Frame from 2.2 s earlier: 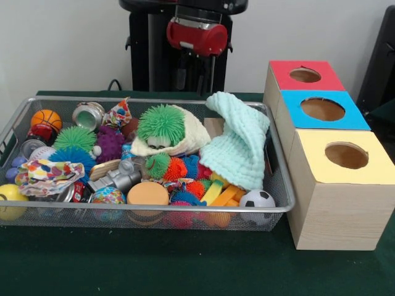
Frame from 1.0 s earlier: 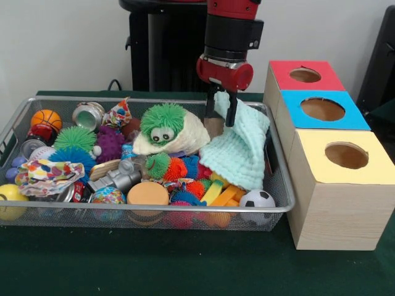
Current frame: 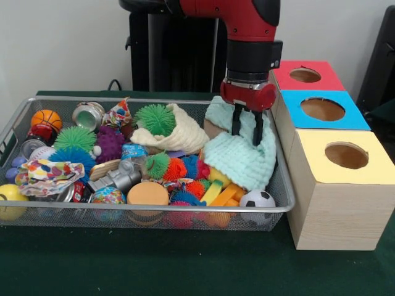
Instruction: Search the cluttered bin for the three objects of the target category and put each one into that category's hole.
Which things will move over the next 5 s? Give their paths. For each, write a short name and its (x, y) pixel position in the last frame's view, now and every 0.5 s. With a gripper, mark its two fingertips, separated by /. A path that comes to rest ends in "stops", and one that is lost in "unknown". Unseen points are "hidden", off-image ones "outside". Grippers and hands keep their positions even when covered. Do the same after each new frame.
mint green cloth: (241, 145) (242, 146) (242, 147) (232, 141) (200, 126) (173, 113) (154, 107) (117, 99) (102, 101) (102, 125) (102, 126)
blue spiky ball with eyes: hidden hidden hidden hidden (226, 136) (220, 136) (219, 137) (216, 135) (217, 136) (223, 143) (223, 143)
cream cloth: (174, 132) (174, 132) (172, 132) (167, 131) (154, 132) (152, 135) (155, 134) (162, 129) stops
green spiky ball with eyes: (154, 121) (154, 121) (154, 121) (152, 121) (148, 122) (143, 123) (143, 123) hidden (148, 121) stops
crushed silver can: hidden hidden hidden (209, 141) (189, 143) (186, 145) (187, 143) (191, 139) (191, 139) (195, 141) (195, 141)
gripper: (252, 141)/(236, 137) (253, 148)/(237, 143) (245, 159)/(234, 155) (230, 148)/(228, 148) (186, 118)/(185, 117) (155, 101)/(154, 101) (140, 93)/(139, 92) (99, 76)/(98, 75) (92, 74)/(91, 73) (98, 80)/(82, 72) (104, 82)/(90, 76)

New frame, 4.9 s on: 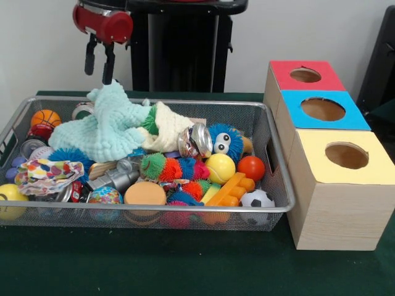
mint green cloth: (102, 126) (102, 126) (102, 126) (102, 126) (102, 126) (102, 126) (101, 126) (98, 126) (95, 125) (91, 124) (92, 125)
blue spiky ball with eyes: (223, 143) (223, 143) (224, 143) (224, 145) (226, 146) (224, 145) (219, 139) (206, 132) (167, 122) (151, 108) (161, 114)
cream cloth: (164, 129) (164, 129) (164, 129) (166, 129) (166, 129) (164, 129) (163, 129) (158, 129) (145, 130) stops
green spiky ball with eyes: (147, 122) (147, 122) (147, 122) (147, 122) (147, 122) (147, 122) (146, 122) (142, 122) (134, 123) hidden hidden
gripper: (100, 82)/(85, 74) (116, 82)/(103, 76) (155, 94)/(140, 88) (211, 125)/(194, 120) (237, 139)/(221, 134) (224, 141)/(209, 134) (209, 133)/(203, 130) (198, 125)/(198, 125) (150, 118)/(150, 118) (126, 106)/(126, 106) (136, 107)/(136, 106)

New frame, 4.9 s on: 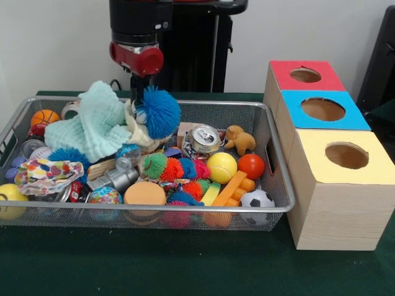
blue spiky ball with eyes: (158, 112) (175, 119) (184, 122) stops
cream cloth: (144, 129) (151, 130) (155, 129) stops
gripper: (136, 107)/(136, 106) (150, 109)/(136, 102) (150, 106)/(136, 100) (171, 106)/(156, 100) (214, 114)/(198, 108) (223, 127)/(211, 121) (221, 126)/(214, 118) (231, 123)/(226, 115) (242, 130)/(238, 122) (251, 134)/(245, 127) (258, 135)/(250, 130)

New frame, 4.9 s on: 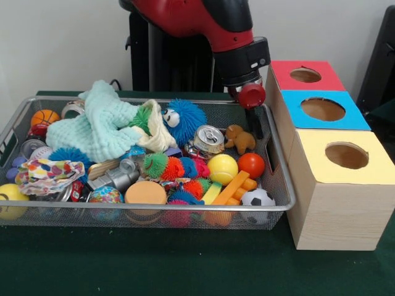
small tan plush animal: (240, 139) (239, 139) (235, 139) (225, 140) (223, 140) (224, 140) (225, 141) (225, 141) (224, 141) (221, 141) (217, 141)
gripper: (258, 135)/(251, 129) (256, 136)/(247, 131) (247, 137)/(239, 132) (232, 137)/(225, 132) (229, 136)/(222, 131) (230, 136)/(223, 131) (237, 137)/(228, 132) (235, 139)/(226, 133) (234, 139)/(225, 133) (229, 139)/(220, 133) (220, 135)/(220, 135)

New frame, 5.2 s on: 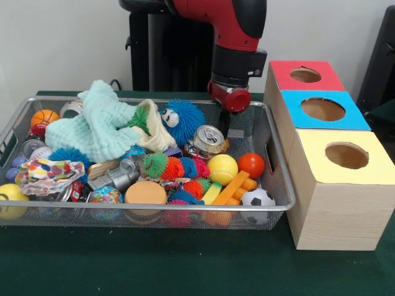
blue spiky ball with eyes: (183, 121) (181, 122) (175, 123) stops
small tan plush animal: (215, 141) (213, 141) (202, 134) (191, 124) (187, 112) (188, 109) (190, 127) (191, 130) stops
green spiky ball with eyes: (138, 121) (136, 121) (131, 120) stops
gripper: (219, 135)/(219, 135) (217, 136)/(217, 136) (204, 132)/(204, 132) (188, 115)/(188, 115) (183, 102)/(183, 102) (187, 81)/(187, 81) (189, 65)/(189, 65) (189, 71)/(188, 70) (190, 91)/(181, 83) (186, 104)/(177, 96) (185, 109)/(176, 101)

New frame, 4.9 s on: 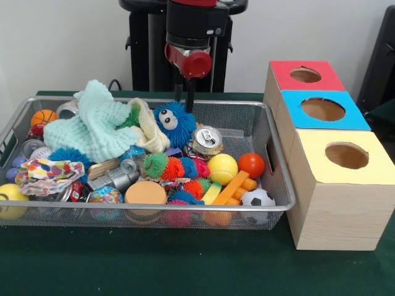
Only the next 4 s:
gripper: (185, 108)/(176, 100) (184, 113)/(175, 104) (182, 114)/(174, 106) (188, 121)/(180, 113) (194, 125)/(186, 116) (199, 123)/(190, 114) (199, 127)/(191, 118) (199, 137)/(190, 129) (199, 137)/(190, 129)

